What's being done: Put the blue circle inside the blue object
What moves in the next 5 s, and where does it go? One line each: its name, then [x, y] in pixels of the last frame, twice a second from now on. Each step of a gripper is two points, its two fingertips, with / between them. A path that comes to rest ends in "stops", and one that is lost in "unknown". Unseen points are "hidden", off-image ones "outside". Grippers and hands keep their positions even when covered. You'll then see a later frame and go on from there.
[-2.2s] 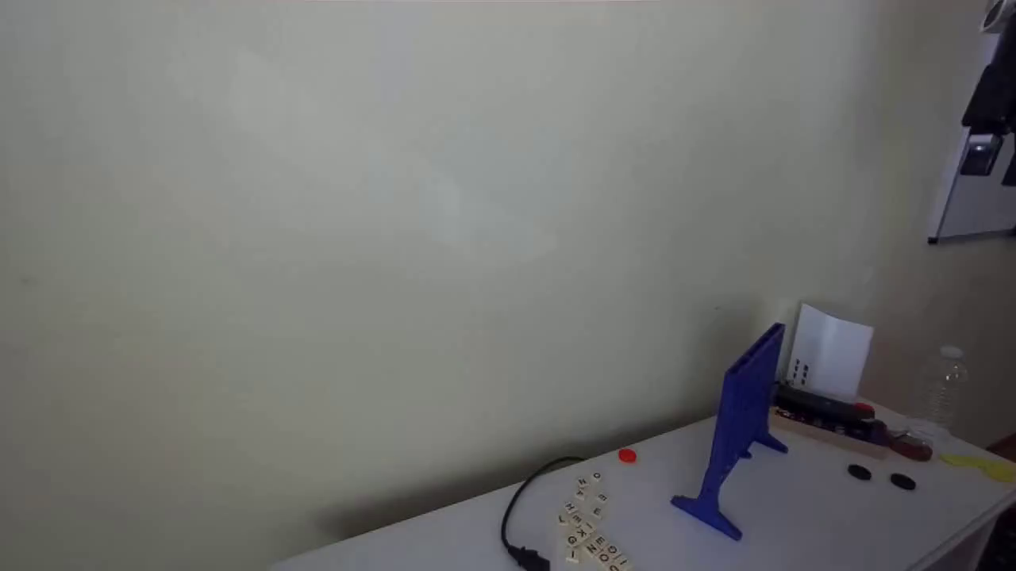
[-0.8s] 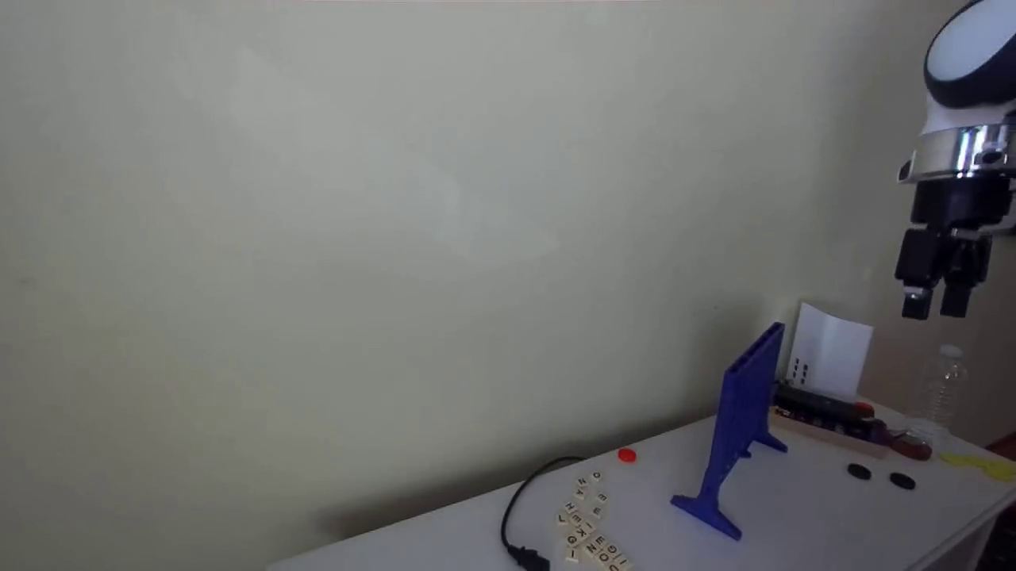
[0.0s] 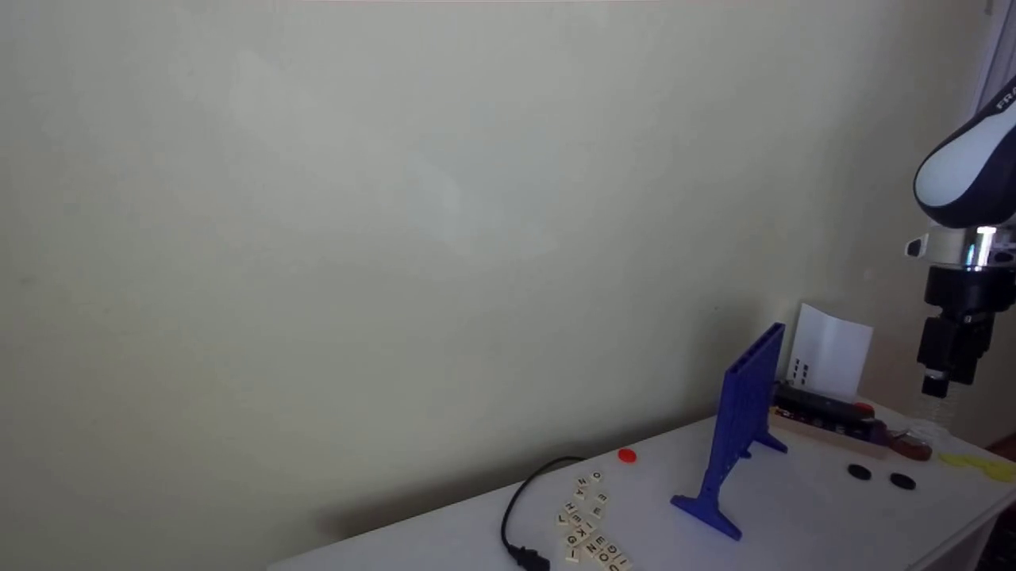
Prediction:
gripper: [961, 383]/[935, 395] [957, 383]/[930, 395] [929, 404]/[898, 415] [906, 425]/[876, 436] [887, 438]/[857, 448] [878, 448]/[848, 457] [870, 460]/[841, 469] [865, 466]/[841, 474] [862, 467]/[845, 473] [865, 470]/[852, 475] [862, 470]/[861, 470]

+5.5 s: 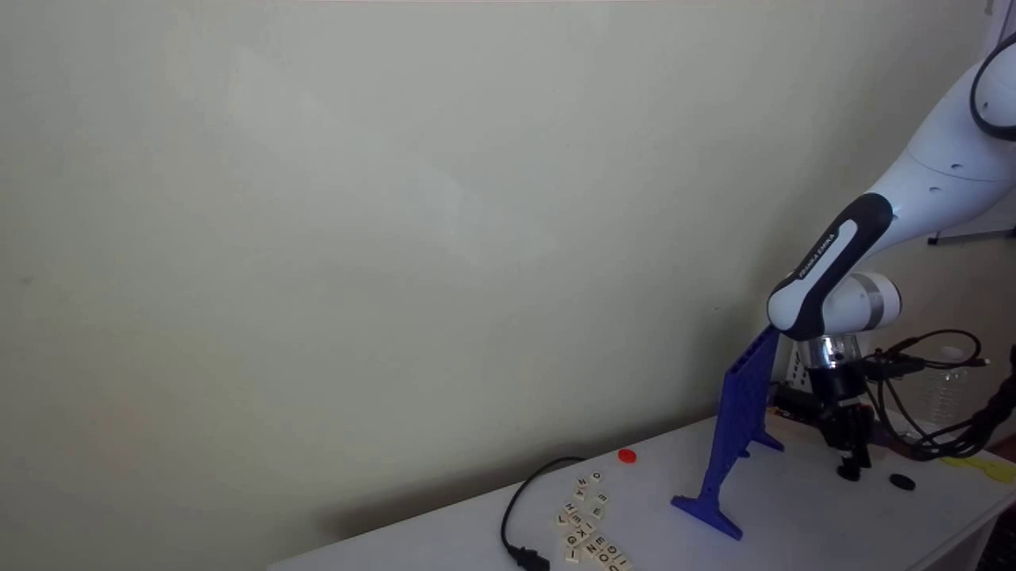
dark round game disc: [848, 473] [848, 473] [848, 473] [849, 472] [851, 471] [851, 471] [850, 471] [849, 471] [850, 460] [863, 437] [864, 406]
gripper: [866, 467]/[856, 471] [869, 459]/[845, 469] [865, 458]/[839, 469] [860, 468]/[847, 473] [858, 467]/[848, 471] [861, 465]/[842, 473] [859, 467]/[849, 472] [859, 467]/[849, 471] [856, 454]/[847, 459] [866, 435]/[859, 442] [880, 398]/[875, 406]

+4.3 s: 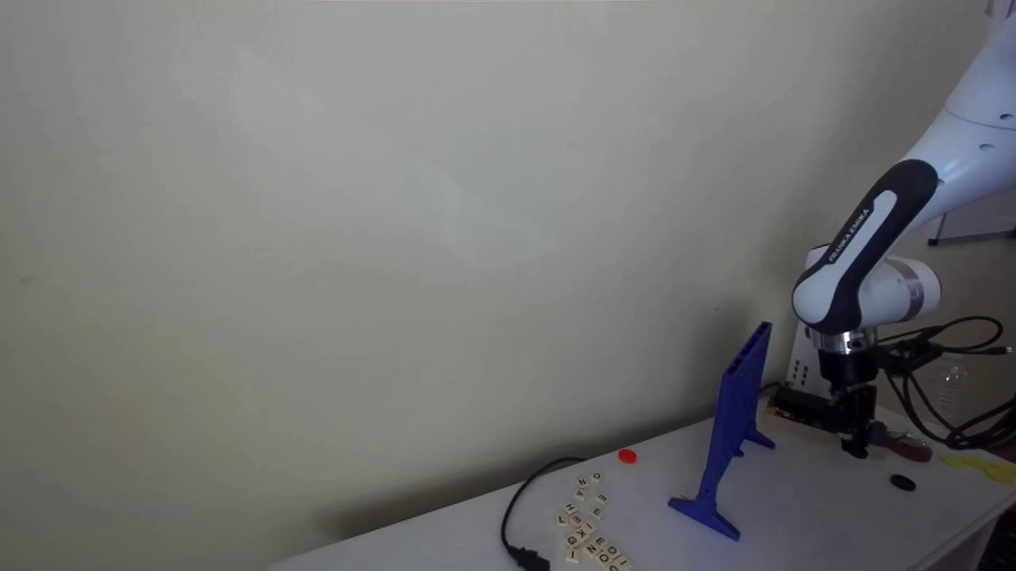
dark round game disc: [854, 450] [873, 422] [849, 388] [825, 358] [809, 339] [797, 324] [786, 316] [781, 315] stops
gripper: [861, 445]/[852, 451] [878, 415]/[872, 423] [864, 382]/[859, 389] [826, 350]/[823, 356] [813, 335]/[810, 339] [800, 319]/[797, 323] [791, 313]/[788, 317] [784, 308]/[781, 312] stops

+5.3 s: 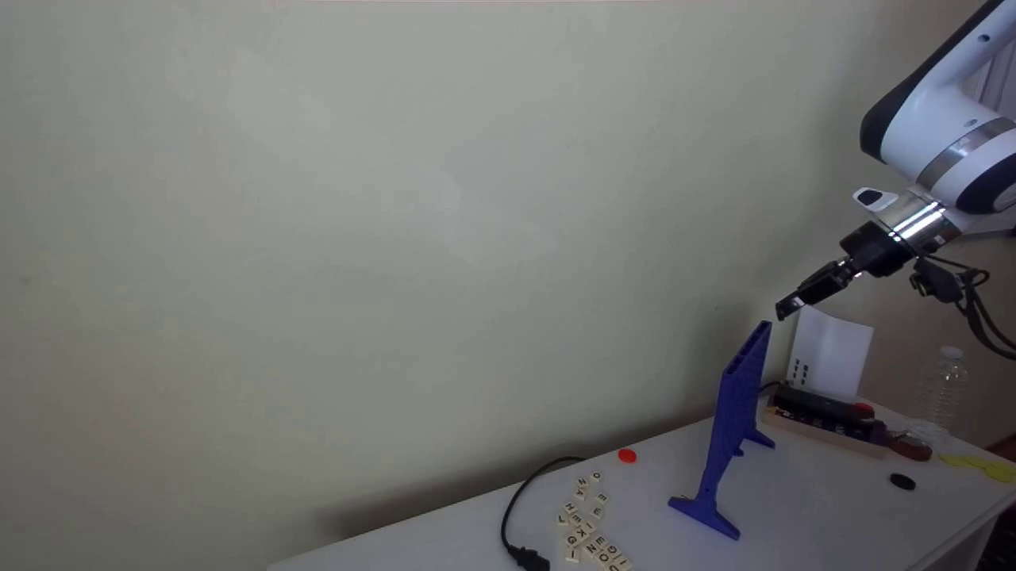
gripper: [784, 310]/[783, 314] [782, 308]/[781, 311] [778, 313]/[777, 317] [772, 309]/[771, 312] [768, 313]/[767, 317] [767, 315]/[766, 319] stops

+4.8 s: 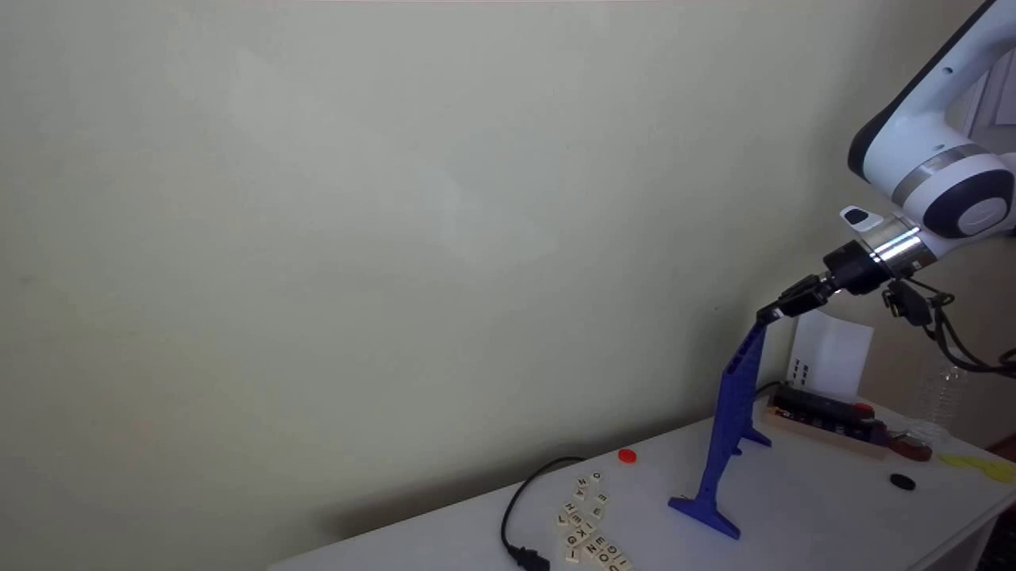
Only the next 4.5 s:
gripper: [764, 319]/[763, 323] [765, 321]/[764, 326] [767, 321]/[766, 329] [773, 318]/[772, 330] [771, 313]/[770, 325] [778, 293]/[777, 306] [811, 286]/[808, 299] [844, 295]/[842, 306] [881, 309]/[886, 322] [907, 330]/[919, 343]

